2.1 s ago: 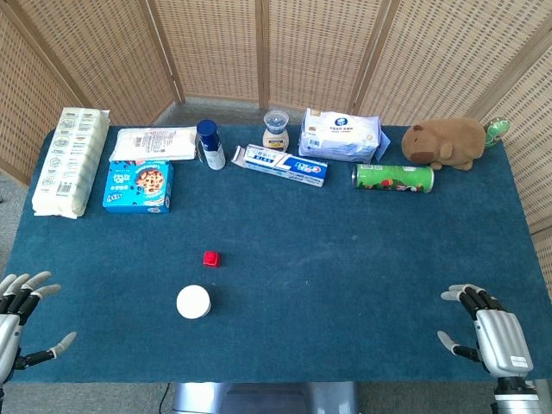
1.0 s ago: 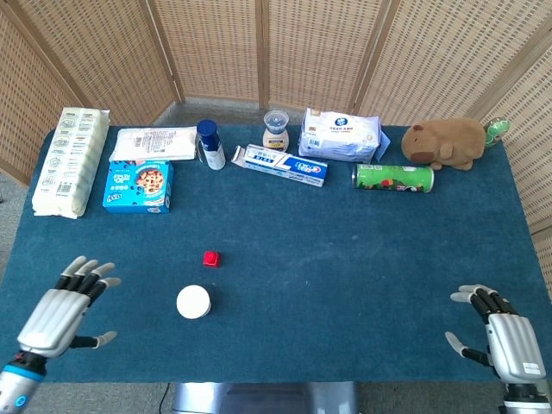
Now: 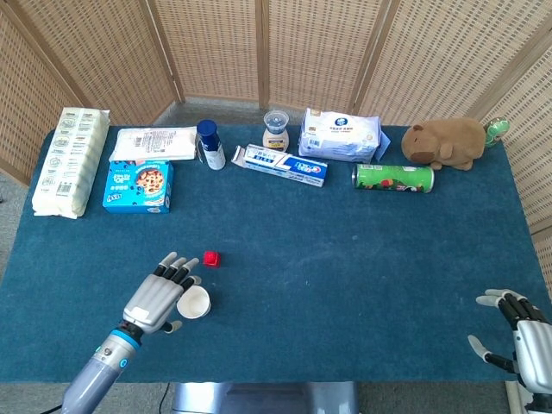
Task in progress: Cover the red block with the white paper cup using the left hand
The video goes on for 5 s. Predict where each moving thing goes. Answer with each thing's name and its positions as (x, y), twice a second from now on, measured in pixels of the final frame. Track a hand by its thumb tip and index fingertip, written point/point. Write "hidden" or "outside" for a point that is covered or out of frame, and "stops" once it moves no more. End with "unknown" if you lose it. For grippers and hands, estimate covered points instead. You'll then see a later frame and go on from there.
white paper cup: (193, 302) (193, 301) (191, 301) (186, 301) (179, 297) (168, 292) (158, 289) (151, 301) (146, 321) (147, 317) (149, 311)
left robot hand: (180, 323)/(200, 280) (190, 320)/(210, 281) (187, 317)/(201, 288) (182, 314)/(186, 294) (175, 305)/(173, 287) (161, 301)/(159, 277) (154, 309)/(156, 258) (145, 314)/(156, 274) (143, 337)/(160, 299) (140, 352)/(158, 312) (145, 342)/(162, 304)
right robot hand: (469, 336)/(476, 300) (476, 338)/(485, 302) (479, 341)/(488, 304) (476, 340)/(485, 303) (471, 337)/(478, 300) (466, 335)/(473, 299) (467, 336)/(474, 300) (467, 337)/(474, 301) (471, 340)/(479, 303) stops

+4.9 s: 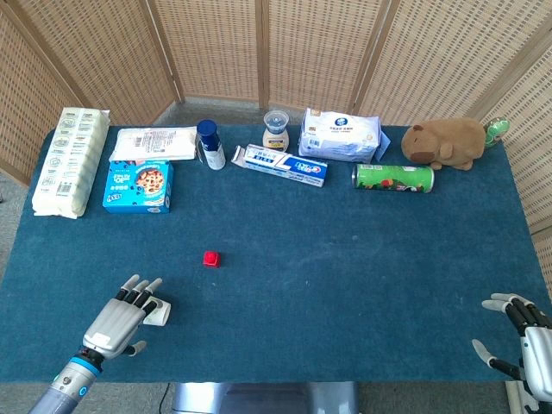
white paper cup: (149, 310) (147, 317) (147, 317) (146, 319) (148, 316) (154, 296) (168, 271) (190, 257) (203, 253) (205, 255) (208, 257)
left robot hand: (145, 343)/(161, 305) (147, 336)/(163, 299) (151, 336)/(163, 304) (153, 336)/(164, 306) (152, 332)/(166, 306) (160, 312)/(169, 284) (174, 282)/(178, 253) (193, 262)/(196, 234) (205, 256)/(208, 231) (208, 257)/(210, 233) (204, 261)/(208, 233)

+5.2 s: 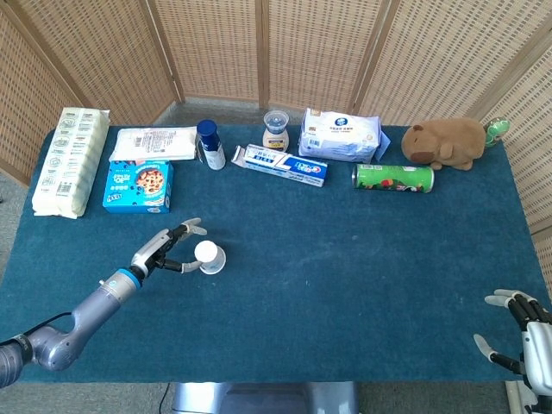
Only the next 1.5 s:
left robot hand: (201, 263)/(206, 233) (185, 270)/(188, 224) (135, 304)/(138, 249) (80, 331)/(76, 273)
right robot hand: (475, 336)/(485, 299) (471, 334)/(480, 298) (455, 329)/(461, 293) (448, 330)/(454, 294)

